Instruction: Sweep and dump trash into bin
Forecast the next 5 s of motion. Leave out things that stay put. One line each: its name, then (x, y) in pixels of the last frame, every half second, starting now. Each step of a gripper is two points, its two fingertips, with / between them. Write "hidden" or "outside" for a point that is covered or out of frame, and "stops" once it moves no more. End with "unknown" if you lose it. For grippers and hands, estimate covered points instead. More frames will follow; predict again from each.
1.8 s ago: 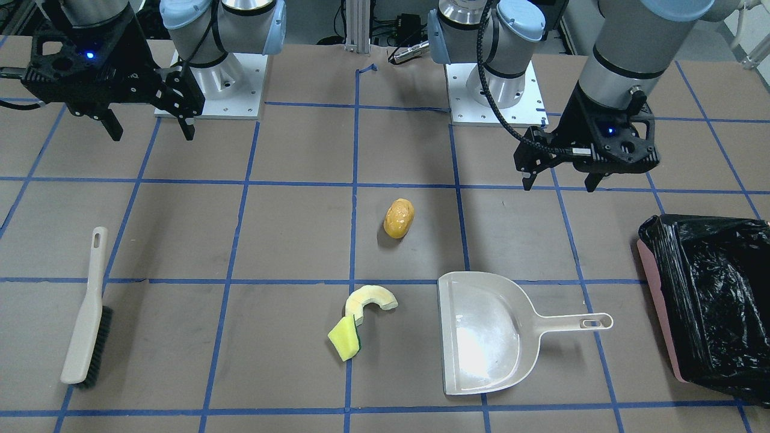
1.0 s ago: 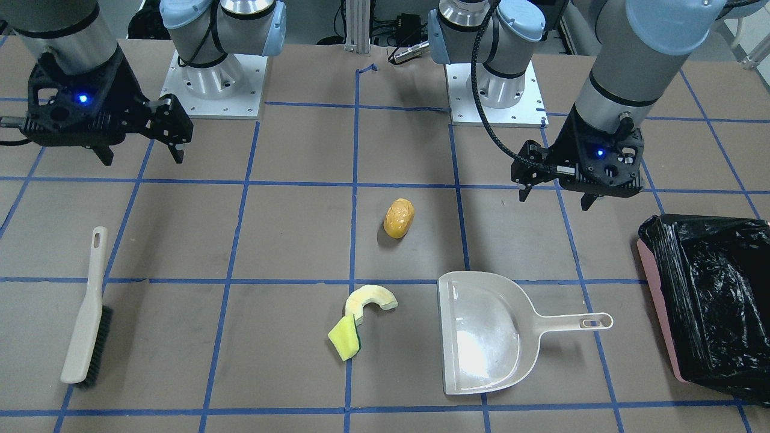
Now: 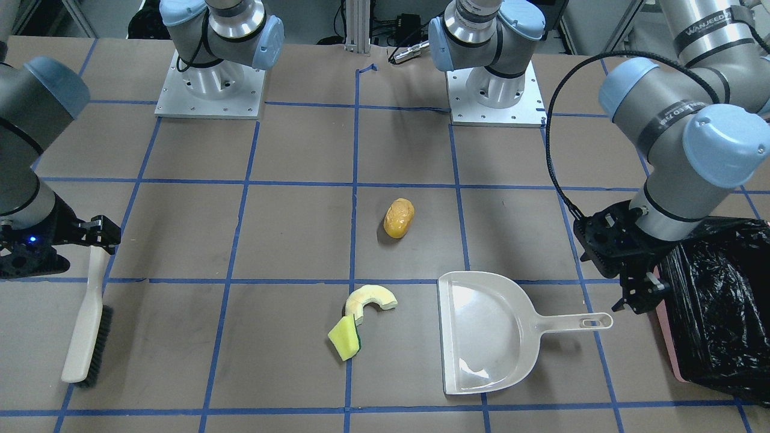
white hand brush: (88, 315) (88, 315) (93, 314) (76, 320) (116, 326) (198, 331) (282, 332) (328, 321) (368, 307) (398, 312) (422, 319)
pale curved fruit slice: (369, 300) (369, 300) (369, 300) (369, 300) (369, 300) (369, 300) (369, 300) (381, 299) (394, 298) (412, 297) (422, 294)
yellow sponge piece: (344, 338) (344, 338) (344, 338) (344, 338) (344, 338) (344, 338) (344, 338) (363, 336) (386, 335) (426, 342) (463, 352)
robot's left gripper: (613, 305)/(582, 260) (594, 344)/(576, 297) (591, 346)/(574, 301) (589, 345)/(572, 305) (584, 342)/(570, 308) (581, 340)/(569, 310) (576, 331)/(569, 315) (573, 328)/(566, 312) stops
robot's right gripper: (112, 250)/(57, 255) (124, 256)/(78, 262) (113, 259)/(94, 261) (95, 259)/(80, 261) (121, 266)/(105, 267) (213, 262)/(198, 262) (289, 270)/(275, 269) (337, 263)/(324, 261) (383, 251)/(371, 249) (429, 261)/(416, 259) (477, 268)/(464, 267)

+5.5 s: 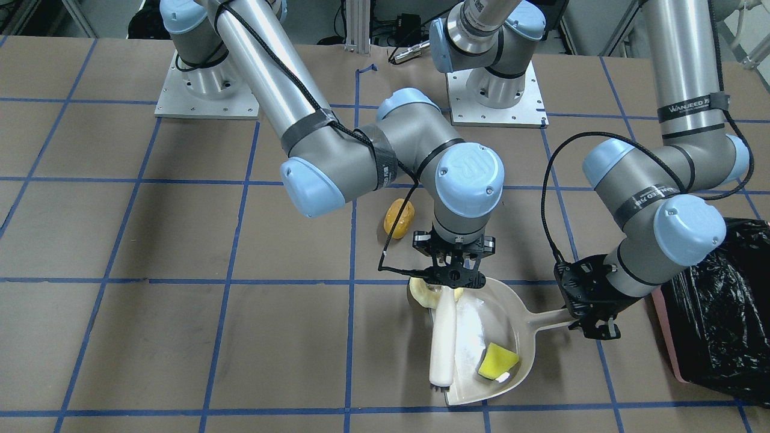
white hand brush: (445, 325) (440, 309) (435, 292) (437, 287) (447, 294) (421, 275) (387, 248) (352, 221) (374, 226) (417, 241) (448, 254)
white dustpan: (493, 337) (497, 319) (501, 300) (504, 288) (506, 280) (500, 267) (492, 252) (485, 237) stops
orange-yellow potato: (398, 218) (398, 218) (398, 218) (398, 218) (398, 218) (398, 218) (398, 218) (398, 218) (421, 227) (452, 240) (475, 251)
pale curved fruit slice: (431, 292) (445, 283) (459, 273) (475, 267) (492, 264) (490, 253) (483, 239) (476, 226) (478, 223) (484, 223) (488, 224)
yellow sponge piece: (497, 361) (499, 343) (502, 325) (504, 313) (506, 305) (501, 291) (493, 276) (486, 261) (487, 258) (492, 260) (495, 261)
robot's left gripper: (569, 328)/(563, 312) (574, 311)/(569, 295) (574, 293)/(570, 278) (576, 289)/(572, 274) (580, 283)/(576, 268) (576, 264)/(573, 250) (560, 241)/(557, 228) (552, 234)/(549, 220) stops
robot's right gripper: (458, 260)/(444, 259) (417, 242)/(405, 238) (432, 231)/(420, 227) (468, 226)/(456, 224) (472, 234)/(459, 232) (427, 232)/(414, 230) (374, 190)/(362, 187) (359, 166)/(348, 162) (396, 175)/(386, 171) (442, 193)/(431, 190) (468, 208)/(456, 205)

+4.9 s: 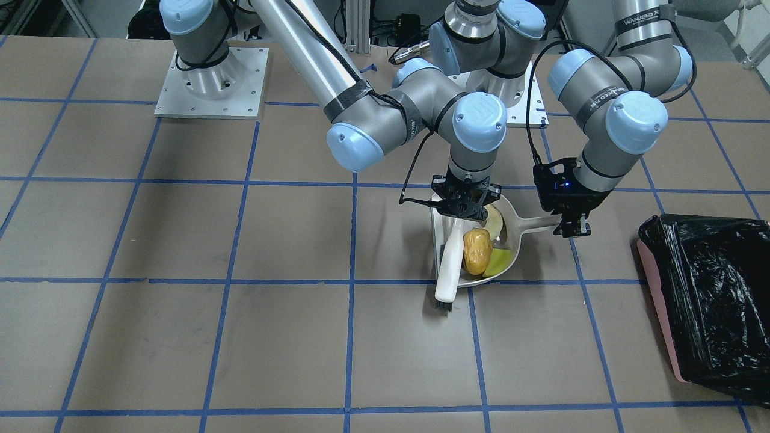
white hand brush: (451, 254) (437, 255) (408, 262) (341, 284) (239, 309) (137, 334) (76, 344) (77, 333) (78, 322) stops
white dustpan: (485, 235) (484, 237) (486, 241) (507, 244) (576, 231) (645, 218) (697, 208) (723, 203) (750, 198) (756, 202) (757, 211)
orange-yellow potato: (476, 250) (470, 254) (470, 259) (496, 261) (577, 251) (658, 241) (716, 238) (739, 246) (763, 254) (719, 358) (715, 352)
pale curved fruit slice: (488, 224) (486, 225) (488, 227) (508, 228) (572, 213) (637, 198) (688, 189) (721, 191) (753, 192) hidden (701, 303)
yellow sponge piece: (496, 261) (493, 263) (495, 266) (520, 267) (594, 246) (668, 226) (712, 214) hidden hidden (766, 250) (764, 257)
robot's left gripper: (554, 234)/(551, 221) (553, 236)/(550, 223) (553, 239)/(549, 225) (572, 242)/(566, 229) (627, 231)/(618, 217) (691, 197)/(680, 184) (769, 160)/(755, 149) outside outside outside outside
robot's right gripper: (467, 206)/(455, 204) (453, 205)/(442, 203) (425, 211)/(413, 209) (369, 226)/(356, 223) (269, 246)/(254, 243) (147, 268)/(132, 267) (86, 289)/(70, 289) (92, 277)/(77, 277) (100, 266)/(85, 266) (101, 267)/(87, 267) (104, 276)/(64, 276)

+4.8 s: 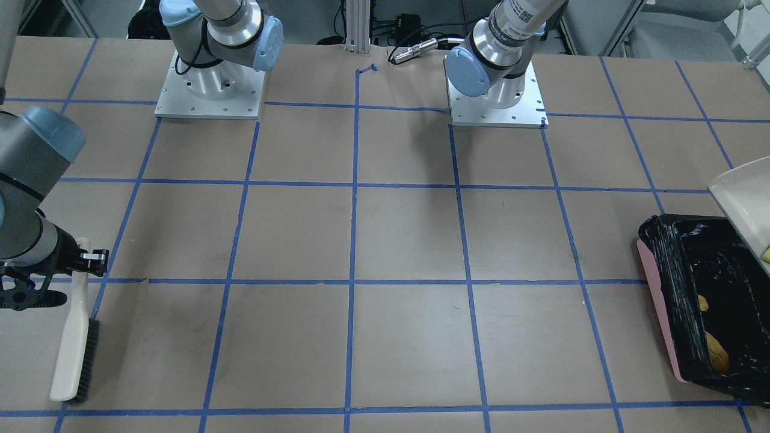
white dustpan: (759, 207) (754, 215) (749, 224) (744, 233) (751, 234) (758, 234) (732, 251) (655, 292) (579, 332) (535, 335) (514, 334)
yellow sponge piece: (768, 254) (760, 260) (752, 266) (744, 273) (727, 273) (709, 272) (698, 272) hidden hidden hidden hidden
robot's left gripper: outside outside outside outside outside outside outside outside (694, 317)/(681, 299) (607, 341)/(600, 323) (597, 340)/(592, 323)
robot's right gripper: (100, 271)/(79, 271) (103, 278)/(56, 277) (88, 285)/(31, 285) (62, 282)/outside (78, 220)/(1, 221) (169, 160)/(97, 155) (206, 139)/(139, 138) stops

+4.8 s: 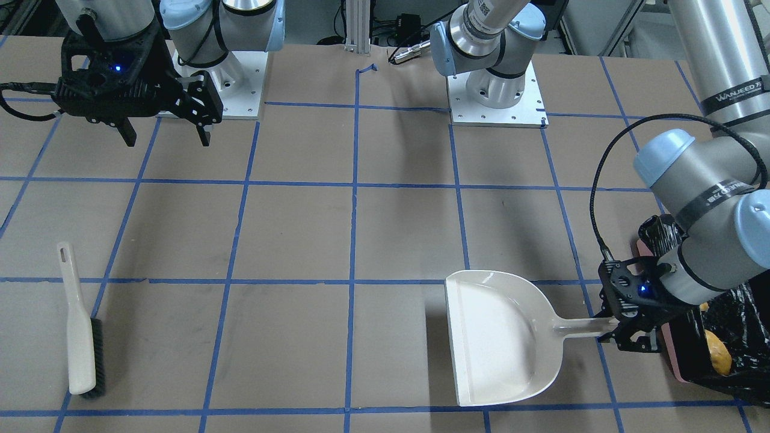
robot's left gripper: (598, 341)/(592, 323) (595, 341)/(590, 324) (588, 345)/(583, 328) (575, 349)/(571, 328) (580, 352)/(569, 316) (590, 341)/(562, 298) (592, 284)/(548, 242) (584, 226)/(530, 196) (575, 180)/(516, 164) (576, 158)/(517, 150) (576, 154)/(518, 147)

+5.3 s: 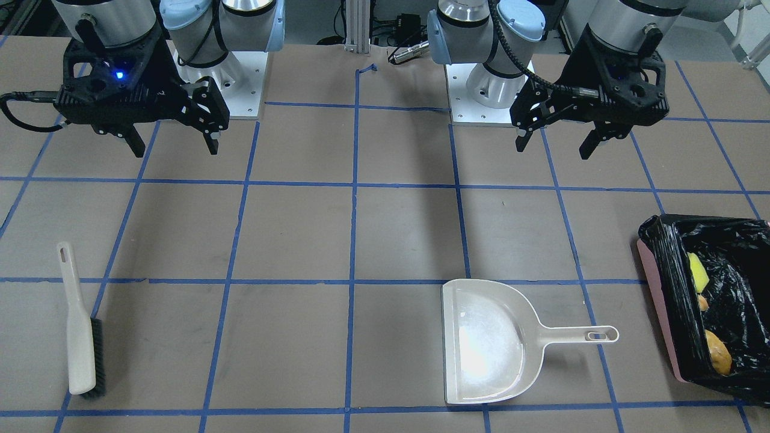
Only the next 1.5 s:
robot's left gripper: (578, 156)/(519, 148) (579, 161)/(520, 152) (581, 164)/(522, 156) (581, 177)/(522, 169)

